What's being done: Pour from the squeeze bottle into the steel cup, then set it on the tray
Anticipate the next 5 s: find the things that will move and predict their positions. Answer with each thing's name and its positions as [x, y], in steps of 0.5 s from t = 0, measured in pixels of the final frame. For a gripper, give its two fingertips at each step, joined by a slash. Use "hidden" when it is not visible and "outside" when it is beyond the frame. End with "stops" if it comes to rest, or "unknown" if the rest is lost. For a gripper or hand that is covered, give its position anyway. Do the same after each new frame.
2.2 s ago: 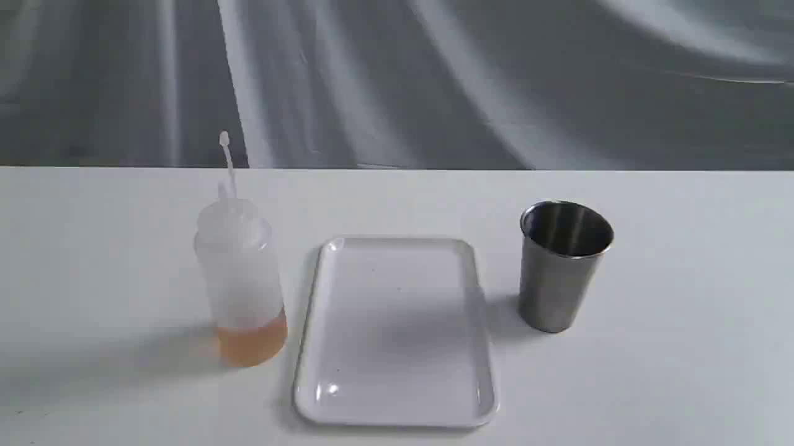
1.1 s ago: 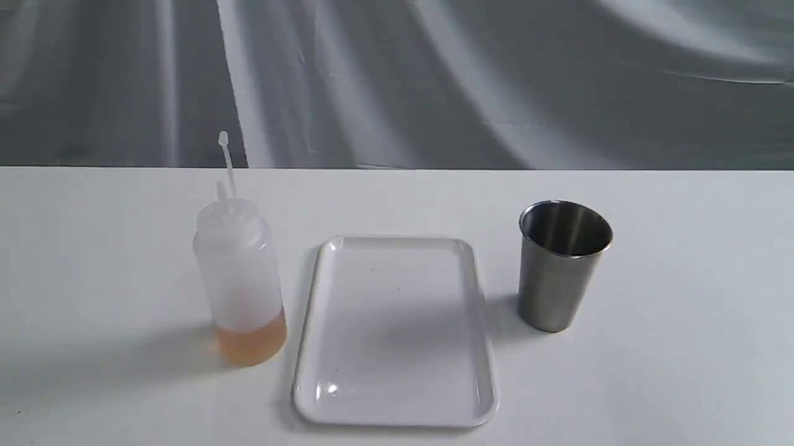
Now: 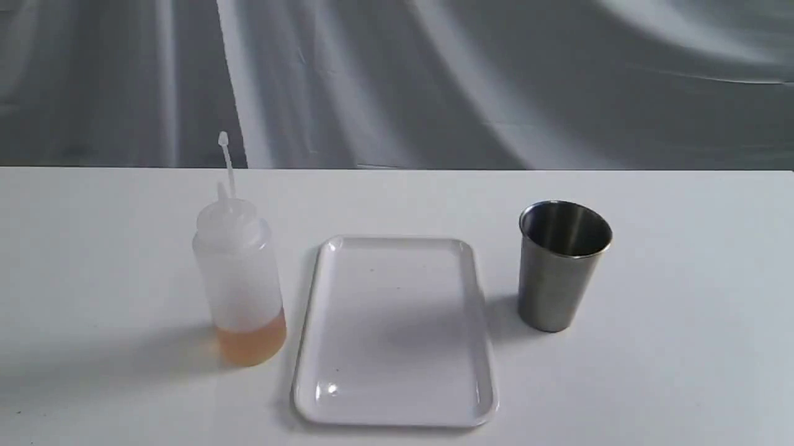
robot's right gripper: outside outside outside outside outside [397, 28]/[397, 28] [342, 201]/[342, 201] [294, 289]/[375, 251] [237, 347]/[324, 266] [212, 333]/[296, 261] [205, 333]/[286, 269]

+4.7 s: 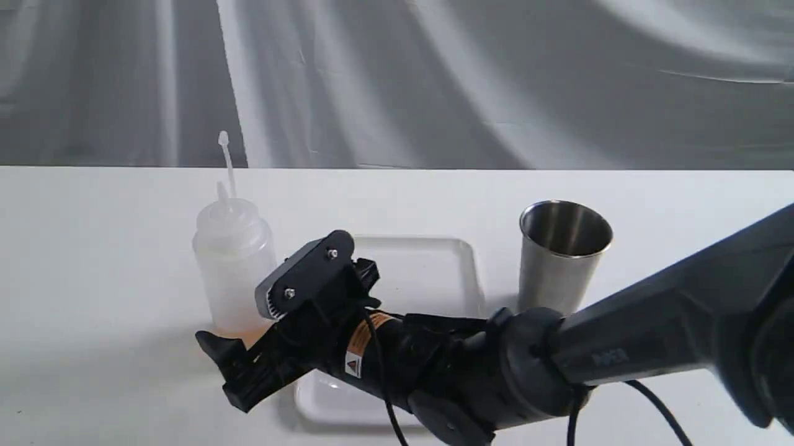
translucent squeeze bottle with amber liquid: [241, 278] [241, 278] [241, 278] [241, 278] [244, 275] [237, 251] [240, 110] [372, 47] [620, 62] [773, 95] [775, 136]
robot's right gripper: [208, 338]/[289, 268] [206, 334]/[286, 272] [198, 320]/[279, 264] [197, 315]/[277, 266] [205, 303]/[270, 264] [203, 288]/[256, 253] [174, 146]/[241, 107] [285, 2]/outside outside [751, 86]/outside [721, 152]/outside

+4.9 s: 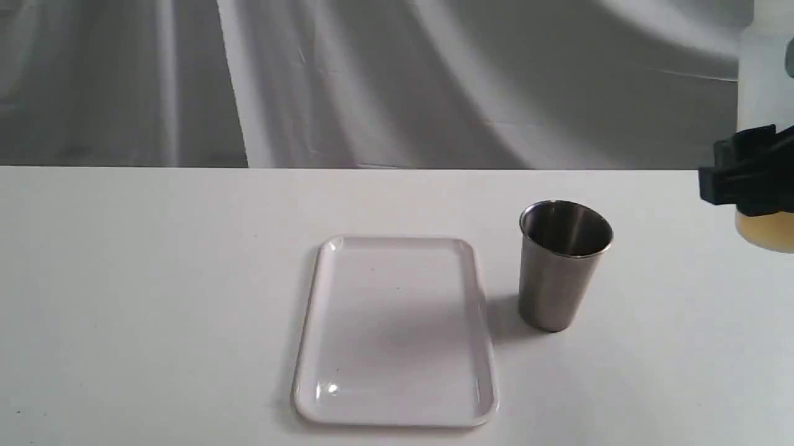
translucent squeeze bottle with amber liquid: [774, 131] [777, 155] [766, 177] [770, 178] [777, 170] [766, 174] [745, 184] [725, 194] [711, 176] [707, 164] [706, 168]
robot's right gripper: [727, 146]/outside [753, 198]/outside [751, 235]/outside [762, 229]/outside [774, 211]/outside [775, 236]/outside [763, 235]/outside [757, 234]/[782, 164] [756, 209]/[766, 136] [760, 184]/[756, 111] [769, 182]/[751, 111]

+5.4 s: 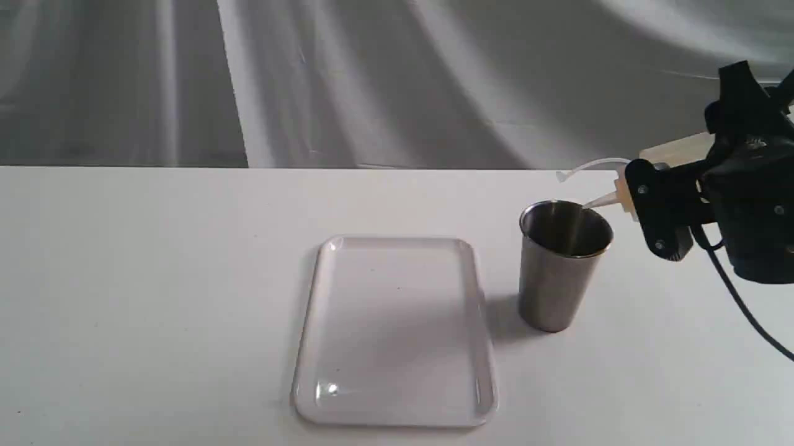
translucent squeeze bottle with amber liquid: [706, 170] [705, 170] [703, 170] [708, 160] [713, 170] [726, 177] [759, 146] [778, 85] [720, 48] [668, 24] [663, 6]
robot's right gripper: [770, 182]/[749, 112] [766, 182]/[744, 113] [766, 182]/[744, 113] [765, 182]/[763, 108] [763, 215]/[781, 142] [750, 222]/outside [740, 185]/outside [757, 48]/outside outside outside outside

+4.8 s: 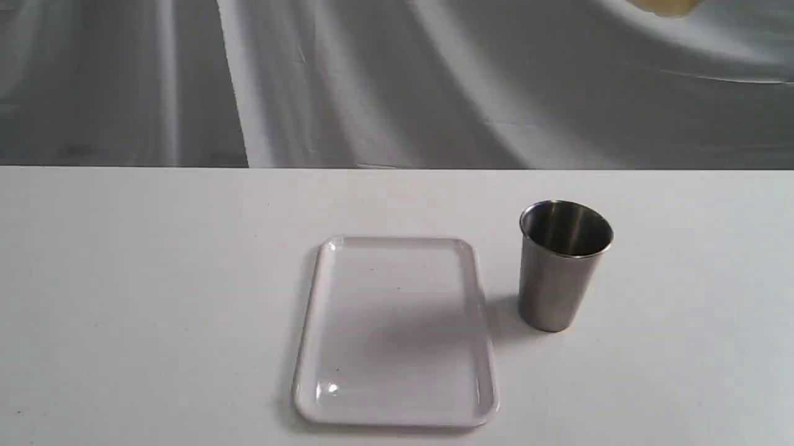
translucent squeeze bottle with amber liquid: [665, 4] [660, 9] [564, 51] [467, 93] [428, 142] [403, 193] [381, 242] [375, 254] [376, 272] stops
robot's right gripper: outside outside outside [386, 105]/[454, 85] [351, 167]/[410, 133] [342, 239]/[394, 204] [335, 267]/[384, 232] [332, 276]/[379, 242] [336, 296]/[382, 261] stops

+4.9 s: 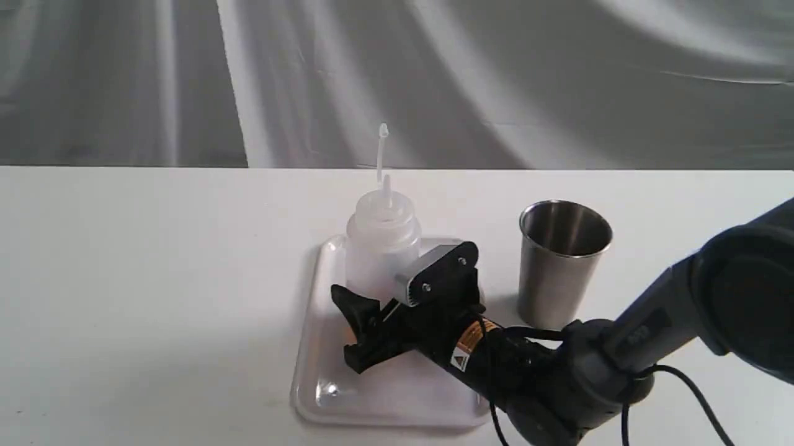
robot's right gripper: [336, 293]/[383, 263] [325, 299]/[391, 259] [328, 305]/[401, 260] [351, 313]/[429, 261] [409, 258]/[411, 257] [465, 254]/[465, 254] [546, 306]/[546, 306] [571, 412]/[571, 412] [577, 413]/[577, 413] [683, 371]/[683, 371] outside

